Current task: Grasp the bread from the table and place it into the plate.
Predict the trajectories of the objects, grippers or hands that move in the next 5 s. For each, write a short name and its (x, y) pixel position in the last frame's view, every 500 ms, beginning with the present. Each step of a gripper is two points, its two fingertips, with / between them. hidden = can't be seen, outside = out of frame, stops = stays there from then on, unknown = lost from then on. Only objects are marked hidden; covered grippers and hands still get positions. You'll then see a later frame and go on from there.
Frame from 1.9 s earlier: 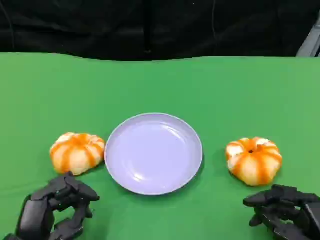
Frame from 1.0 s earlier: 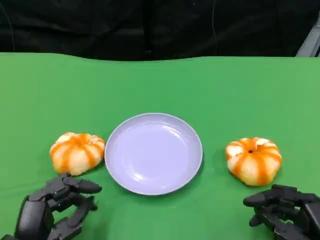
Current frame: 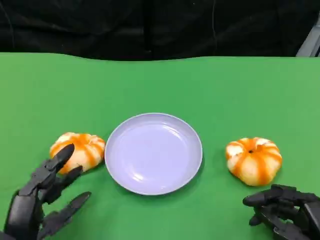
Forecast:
left gripper: (90, 194)/(74, 145) (82, 192)/(70, 139) (81, 179)/(78, 131) (83, 179)/(82, 133) (83, 172)/(82, 134) (85, 170)/(84, 137) (84, 172)/(87, 138) (82, 173)/(89, 140) (81, 174)/(90, 141) (80, 174)/(91, 142) (80, 172)/(90, 147)

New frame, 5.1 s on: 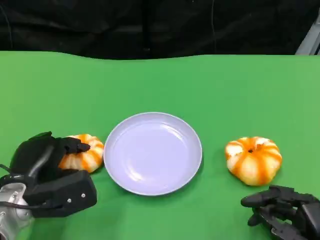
orange-striped round bread: (78, 154) (78, 155) (74, 153) (70, 150) (69, 144) (93, 144) (117, 144) (136, 146) (145, 150) (146, 149) (144, 152)
left gripper: (80, 172)/(90, 148) (79, 172)/(89, 149) (76, 171)/(85, 148) (73, 170)/(80, 145) (73, 165)/(79, 139) (96, 167)/(103, 139) (119, 168)/(128, 140) (136, 170)/(146, 142) (145, 172)/(156, 145) (146, 170)/(157, 144) (145, 170)/(155, 139)

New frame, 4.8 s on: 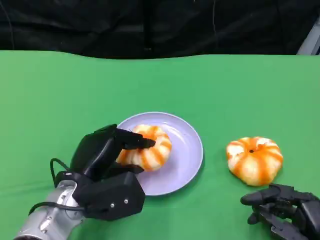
orange-striped round bread: (143, 148) (145, 158) stops
left gripper: (143, 169)/(155, 143) (149, 172)/(155, 134) (152, 169)/(155, 126) (149, 158)/(149, 114) (129, 153)/(126, 108) (105, 158)/(100, 115) (81, 174)/(75, 137) (80, 184)/(75, 149) (85, 193)/(81, 158) (81, 203)/(96, 184) (82, 203)/(96, 198)

